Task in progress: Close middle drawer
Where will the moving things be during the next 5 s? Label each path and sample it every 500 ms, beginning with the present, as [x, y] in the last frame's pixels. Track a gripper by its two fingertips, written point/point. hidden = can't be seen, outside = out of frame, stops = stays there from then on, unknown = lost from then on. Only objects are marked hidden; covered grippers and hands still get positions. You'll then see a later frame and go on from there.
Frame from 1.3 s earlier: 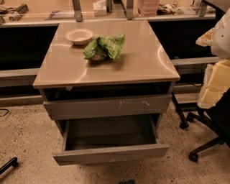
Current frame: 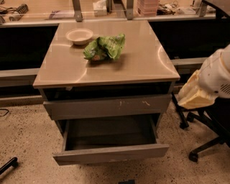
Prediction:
robot gripper: [179, 95]/[179, 104] [155, 125]/[155, 129] [148, 138]/[148, 141] [148, 143]/[148, 146] [144, 152]/[144, 155] [140, 161]/[141, 164] [140, 164]/[140, 167] [140, 166]/[140, 169] [138, 165]/[139, 168] [138, 161]/[138, 164] [138, 157]/[138, 160]

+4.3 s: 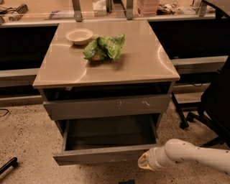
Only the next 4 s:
gray wooden drawer: [110, 139] [110, 139] [110, 137] [110, 134] [110, 129] [109, 124] stops
robot gripper: [138, 162]/[138, 165] [138, 158]/[138, 161] [138, 153]/[138, 156] [137, 148]/[137, 151] [135, 142]/[135, 144] [134, 135]/[134, 137] [134, 135]/[134, 137] [135, 139]/[135, 141] [135, 142]/[135, 145]

